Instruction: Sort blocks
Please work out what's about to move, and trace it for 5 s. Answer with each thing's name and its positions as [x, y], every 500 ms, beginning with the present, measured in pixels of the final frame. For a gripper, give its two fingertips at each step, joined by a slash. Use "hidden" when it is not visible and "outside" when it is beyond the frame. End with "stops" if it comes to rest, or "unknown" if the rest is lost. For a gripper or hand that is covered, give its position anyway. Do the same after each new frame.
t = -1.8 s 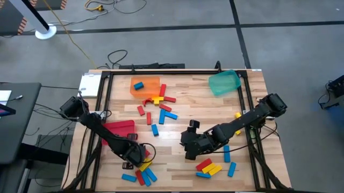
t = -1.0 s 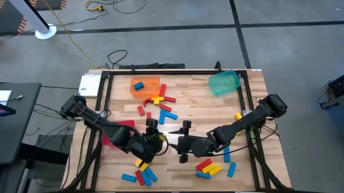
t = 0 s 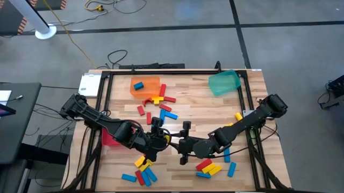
yellow block: [166, 139] [166, 137] [171, 127] [185, 108] [203, 92] hidden hidden hidden hidden [220, 84] hidden
robot's left gripper: [169, 135]/[167, 141] [168, 133]/[167, 140] [161, 120]/[160, 130] [141, 104]/[143, 115] [141, 121]/[141, 131] [142, 127]/[142, 137] [143, 132]/[142, 142] [149, 130]/[147, 140] [147, 129]/[146, 138] [140, 130]/[139, 139] [133, 120]/[134, 129]
robot's right gripper: [167, 141]/[168, 134] [167, 141]/[168, 134] [171, 133]/[173, 127] [186, 110]/[189, 105] [205, 91]/[208, 87] [217, 80]/[220, 77] [220, 79]/[224, 76] [218, 83]/[223, 80] [217, 83]/[224, 79] [215, 80]/[222, 75] [209, 84]/[215, 78]

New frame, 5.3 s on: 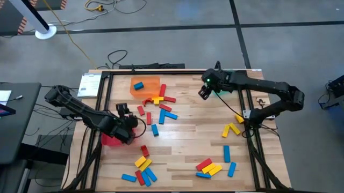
blue block: [171, 115] [171, 115] [171, 115] [171, 115] [171, 115] [171, 115] [170, 115] [166, 106] [163, 101] [162, 102] [161, 104]
robot's left gripper: [132, 112]/[133, 122] [130, 113]/[132, 122] [132, 114]/[133, 123] [144, 116]/[143, 125] [145, 114]/[146, 123] [146, 111]/[146, 120] [154, 111]/[154, 120] [159, 100]/[159, 111] [159, 99]/[158, 110] [157, 96]/[157, 107] [157, 95]/[158, 106]
robot's right gripper: [202, 88]/[207, 82] [174, 105]/[177, 96] [170, 113]/[171, 104] [175, 119]/[177, 112] [173, 120]/[175, 113] [174, 120]/[175, 117] [171, 119]/[171, 116] [169, 111]/[169, 108] [166, 104]/[166, 101] [165, 105]/[166, 102] [165, 108]/[165, 105]

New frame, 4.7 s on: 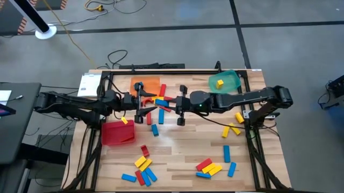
blue block: [162, 103] [161, 105] [161, 104] [161, 103] [161, 98] [156, 84] [154, 75] [153, 75] [154, 78] [156, 79] [157, 80]
robot's left gripper: [157, 96]/[157, 107] [158, 97]/[158, 108] [159, 97]/[159, 108] [161, 101]/[161, 106] [162, 98]/[162, 103] [155, 77]/[157, 80] [157, 73]/[159, 75] [154, 73]/[156, 75] [156, 77]/[158, 79] [156, 78]/[159, 80] [157, 78]/[161, 81]
robot's right gripper: [165, 106]/[166, 103] [164, 108]/[165, 104] [164, 108]/[164, 104] [164, 106]/[164, 103] [165, 105]/[166, 99] [170, 103]/[173, 95] [170, 106]/[172, 99] [170, 110]/[172, 102] stops

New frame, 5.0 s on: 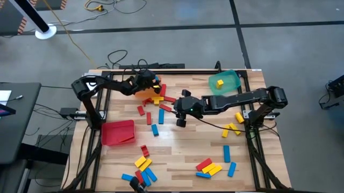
red block: [170, 99] [170, 99] [170, 99] [170, 99] [170, 99] [170, 99] [170, 103] [162, 109] [157, 114] stops
robot's left gripper: [157, 78]/[161, 81] [157, 76]/[161, 79] [156, 77]/[159, 83] [155, 100]/[156, 108] [154, 109]/[154, 117] [154, 111]/[154, 118] [148, 114]/[148, 121] [145, 113]/[144, 121] [144, 112]/[144, 120] [148, 109]/[150, 117] [150, 110]/[152, 118]
robot's right gripper: [170, 111]/[172, 104] [170, 111]/[172, 104] [178, 108]/[180, 102] [177, 102]/[179, 97] [175, 104]/[177, 99] [174, 102]/[175, 98] [173, 106]/[174, 104] [166, 115]/[166, 112] [160, 119]/[160, 116] [159, 116]/[159, 113] [159, 114]/[160, 111]

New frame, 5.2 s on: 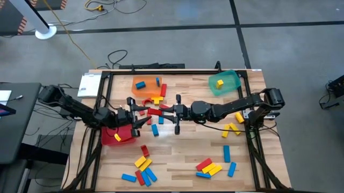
red block: [155, 112] [155, 113] [155, 114] [143, 114] [132, 119] [124, 124] stops
robot's left gripper: [150, 109]/[152, 117] [153, 109]/[154, 117] [153, 111]/[154, 116] [144, 111]/[145, 115] [134, 117]/[134, 121] [130, 120]/[131, 124] stops
robot's right gripper: [159, 114]/[160, 111] [159, 114]/[160, 111] [159, 116]/[160, 112] [163, 121]/[164, 112] [165, 124]/[166, 115] stops

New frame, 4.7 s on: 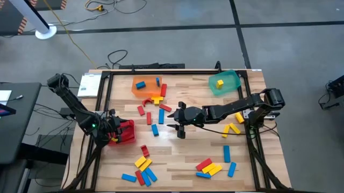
robot's left gripper: [130, 122]/[131, 126] [131, 121]/[132, 125] [131, 118]/[133, 125] [133, 119]/[135, 126] [131, 110]/[132, 119] [118, 97]/[120, 106] [117, 96]/[119, 105] [123, 107]/[124, 115] [125, 100]/[128, 106] [135, 96]/[138, 102] [139, 83]/[142, 88]
robot's right gripper: [167, 125]/[168, 117] [167, 125]/[167, 117] [167, 125]/[167, 117] [167, 125]/[167, 117] [168, 121]/[168, 112] [173, 98]/[174, 89] [178, 95]/[181, 87] [179, 99]/[182, 92] [185, 97]/[188, 90] [186, 86]/[190, 80] [192, 77]/[196, 72]

